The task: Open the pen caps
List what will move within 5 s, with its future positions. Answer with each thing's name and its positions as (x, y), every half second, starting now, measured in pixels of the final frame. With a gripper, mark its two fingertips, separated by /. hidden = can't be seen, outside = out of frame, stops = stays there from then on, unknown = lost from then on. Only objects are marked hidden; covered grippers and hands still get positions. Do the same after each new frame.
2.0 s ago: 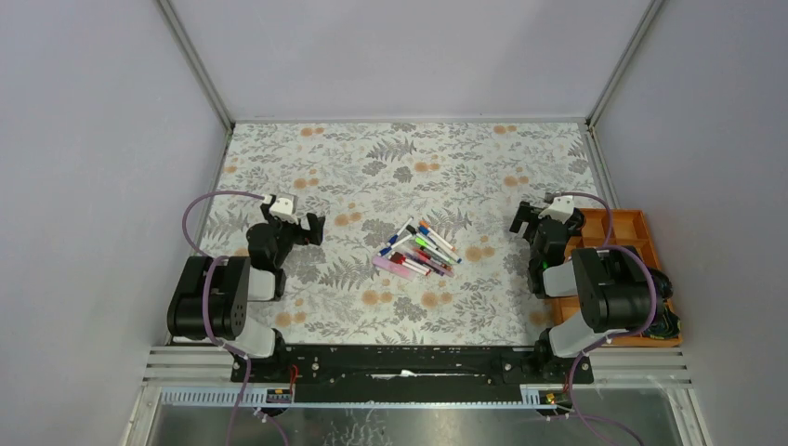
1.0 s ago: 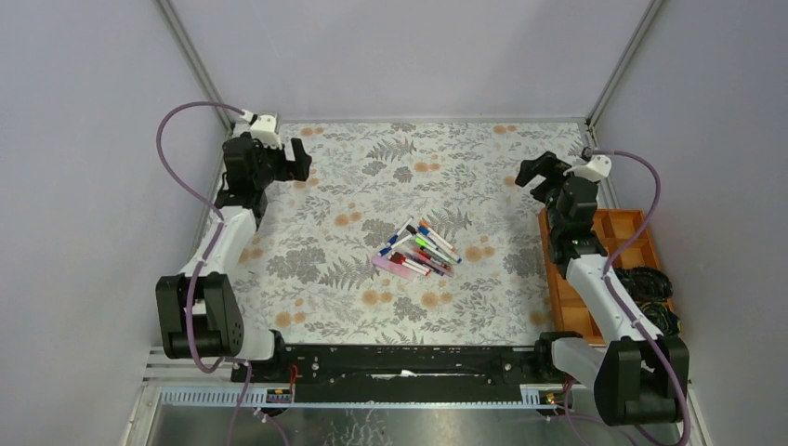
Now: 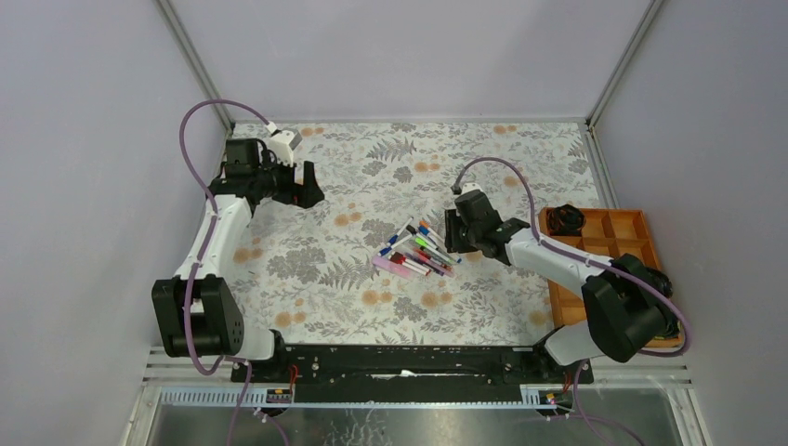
white marker with blue tip: (441, 244) (440, 244) (437, 246) (439, 245) (438, 243) (413, 240) (390, 254) (386, 263) stops
blue pen cap: (422, 229) (422, 229) (422, 230) (427, 228) (427, 224) (397, 221) (368, 240) (361, 255) hidden hidden hidden
robot's left gripper: (296, 186)/(323, 194) (300, 187)/(326, 196) (304, 190)/(328, 199) (307, 192)/(331, 203) (312, 195)/(335, 207) (337, 210)/(352, 231) (351, 226)/(353, 259) (361, 247)/(358, 270) (358, 267)/(358, 267) (360, 265)/(360, 266) (362, 256)/(358, 273)
robot's right gripper: (446, 243)/(457, 242) (447, 255)/(459, 253) (444, 259)/(453, 257) (440, 257)/(448, 254) (441, 258)/(445, 256) (415, 244)/(419, 242) (399, 271)/(401, 270) (390, 269)/(392, 268) (387, 268)/(389, 267) (367, 276)/(368, 275) (367, 277)/(368, 276)

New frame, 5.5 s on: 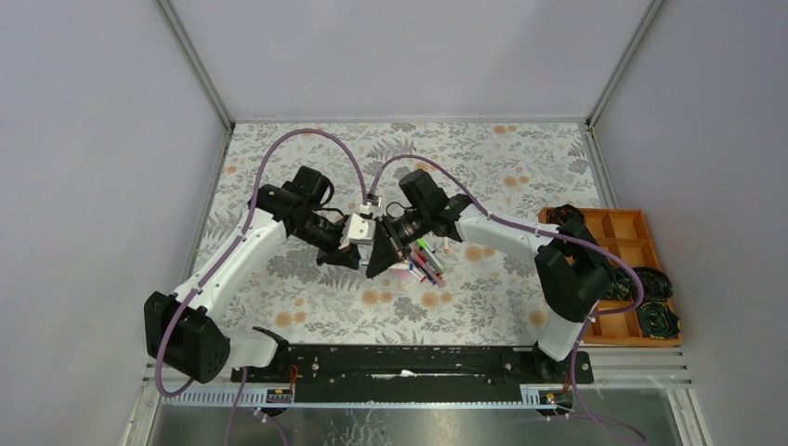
white marker with blue tip: (384, 266) (411, 258) (441, 250) (476, 239) (498, 240) (497, 256) stops
white marker with orange tip: (446, 232) (446, 232) (446, 232) (446, 232) (446, 232) (446, 232) (446, 232) (446, 232) (438, 233) (420, 235) (401, 246)
orange pen cap: hidden hidden hidden (446, 216) (446, 216) (446, 216) (446, 216) hidden hidden hidden (385, 229)
robot's left gripper: (361, 265)/(360, 267) (367, 262)/(367, 262) (340, 244)/(340, 244) (347, 246)/(347, 247) (342, 248)/(344, 252) (340, 242)/(348, 265) (336, 199)/(349, 226) (325, 192)/(341, 217) (323, 198)/(339, 223) (329, 209)/(341, 235) (358, 233)/(355, 266)
robot's right gripper: (367, 275)/(369, 274) (377, 275)/(379, 274) (403, 291)/(404, 290) (468, 243)/(472, 244) (503, 242)/(507, 242) (494, 249)/(504, 250) (488, 237)/(497, 238) (443, 216)/(457, 216) (446, 231)/(452, 231) (440, 225)/(440, 225) (396, 253)/(396, 253)

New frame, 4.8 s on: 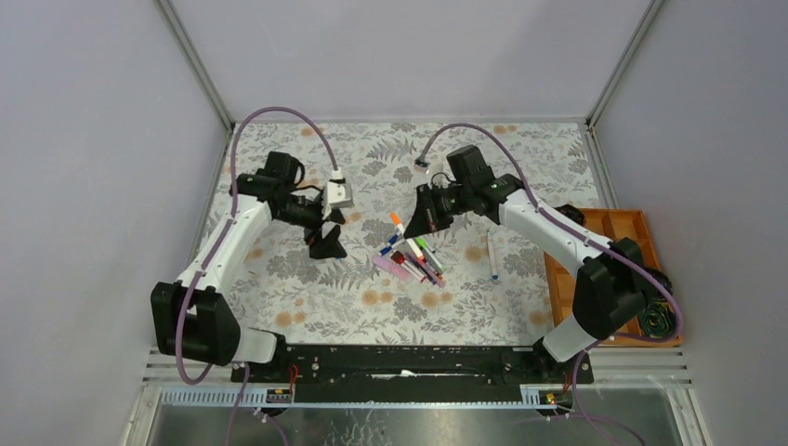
white marker with orange tip: (408, 237) (394, 251) (384, 260) (378, 266) (394, 273) (424, 264) (469, 234) (467, 247) stops
orange pen cap: (395, 218) (377, 238) (365, 251) (358, 259) (339, 242) hidden hidden (324, 257) stops
robot's left gripper: (346, 224)/(348, 255) (363, 238)/(357, 272) (366, 257)/(364, 265) (363, 267)/(363, 268) (360, 261)/(359, 262) (326, 247)/(326, 248) (323, 254)/(325, 257) (321, 234)/(333, 259) (321, 196)/(338, 222) stops
robot's right gripper: (406, 236)/(406, 236) (382, 268)/(382, 268) (375, 267)/(375, 267) (366, 270)/(368, 271) (373, 273)/(373, 273) (414, 262)/(415, 262) (465, 237)/(466, 237) (465, 242)/(472, 242) (460, 236)/(469, 236) (430, 250)/(436, 248) (431, 254)/(436, 252)

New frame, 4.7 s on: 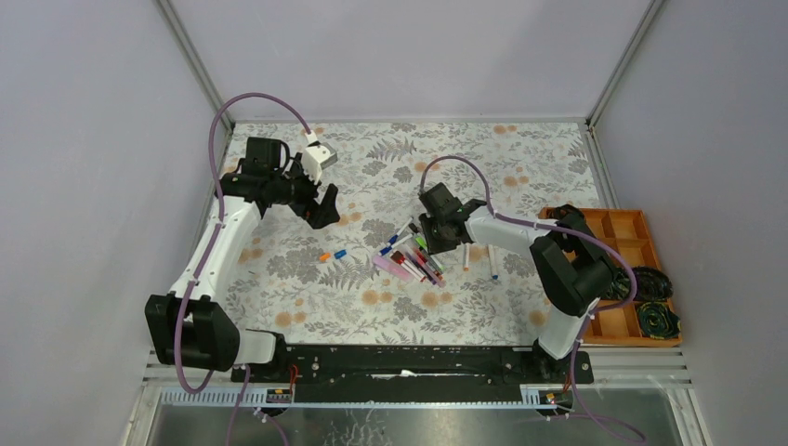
white marker with green tip: (430, 253) (430, 253) (430, 253) (407, 256) (385, 260) (382, 264) (382, 266) (386, 267) (408, 274) (463, 248) (480, 244)
green pen cap: (421, 240) (421, 240) (421, 239) (397, 244) (373, 249) (369, 254) (366, 260) (367, 260) hidden hidden hidden
black pen cap: (412, 228) hidden hidden hidden hidden hidden hidden hidden hidden (431, 217) (431, 217)
robot's left gripper: (319, 195)/(340, 217) (319, 197)/(340, 219) (323, 200)/(342, 222) (335, 210)/(346, 238) (367, 237)/(362, 272) (372, 250)/(368, 268) (368, 263)/(367, 268) (368, 263)/(367, 268) (335, 235)/(335, 240) (331, 237)/(332, 240) (330, 237)/(335, 249)
robot's right gripper: (430, 252)/(435, 250) (431, 254)/(436, 252) (432, 254)/(434, 253) (421, 246)/(423, 246) (386, 264)/(387, 263) (380, 264)/(381, 265) (378, 265)/(380, 266) (373, 267)/(373, 267) (393, 277)/(393, 277) (464, 241)/(464, 241) (481, 241)/(483, 242)

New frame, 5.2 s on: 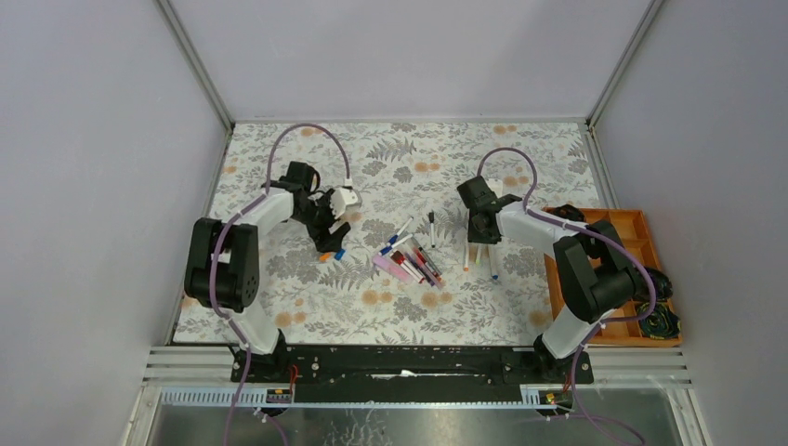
white marker with black tip: (432, 230) (432, 230) (432, 230) (431, 230) (414, 236) (391, 249) (385, 259) (389, 257) (402, 270) (429, 270) (459, 255)
black pen cap: (431, 217) hidden hidden hidden hidden (382, 229) hidden hidden hidden hidden hidden
robot's left gripper: (331, 226)/(339, 248) (323, 172)/(342, 197) (318, 177)/(341, 197) (320, 179)/(342, 199) (347, 213)/(360, 240) (369, 234)/(370, 262) (373, 256)/(372, 260) (372, 259)/(372, 261) (353, 247)/(352, 249) (332, 256)/(332, 258) (332, 263)/(332, 265)
robot's right gripper: (478, 239)/(485, 240) (458, 216)/(472, 217) (427, 223)/(440, 222) (432, 226)/(435, 225) (410, 223)/(410, 223) (380, 247)/(380, 247) (376, 256)/(376, 256) (375, 261)/(376, 261) (390, 273)/(390, 273) (435, 242)/(435, 242) (482, 237)/(482, 237)

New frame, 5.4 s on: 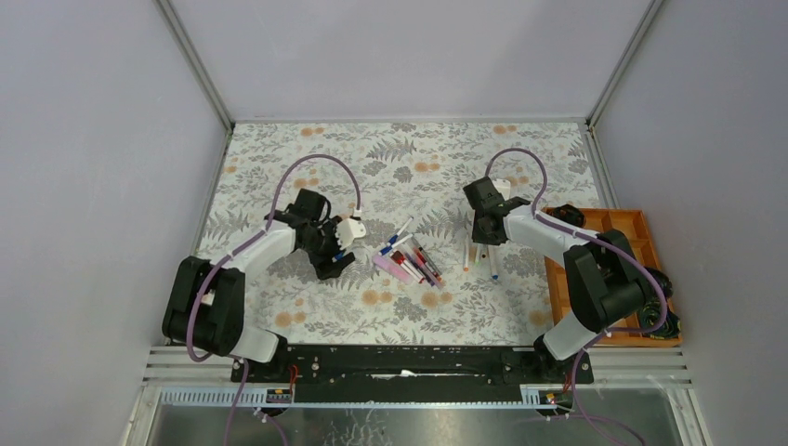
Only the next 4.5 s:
white marker with dark blue cap: (400, 232) (400, 232) (400, 232) (399, 230) (395, 225) (389, 214) (377, 185) (371, 180) (367, 183) (364, 185)
white marker with dark blue cap: (395, 245) (395, 245) (395, 245) (395, 245) (405, 246) (412, 246) stops
white marker with red cap: (409, 266) (409, 266) (409, 266) (409, 266) (415, 274) (420, 280) stops
grey pen: (426, 255) (426, 255) (426, 255) (426, 255) (435, 254) (445, 251) (456, 248) stops
robot's left gripper: (332, 251)/(340, 275) (329, 194)/(346, 224) (321, 198)/(340, 225) (322, 202)/(341, 229) (322, 202)/(341, 229) (322, 204)/(343, 229) (341, 203)/(361, 221) (357, 201)/(372, 213) (362, 201)/(366, 204) (356, 203)/(356, 203)
robot's right gripper: (482, 239)/(487, 240) (472, 226)/(481, 227) (404, 220)/(420, 220) (397, 220)/(410, 221) (401, 218)/(405, 218) (389, 205)/(389, 205) (385, 168)/(385, 168) (372, 168)/(372, 168) (370, 169)/(370, 169) (378, 164)/(394, 172)

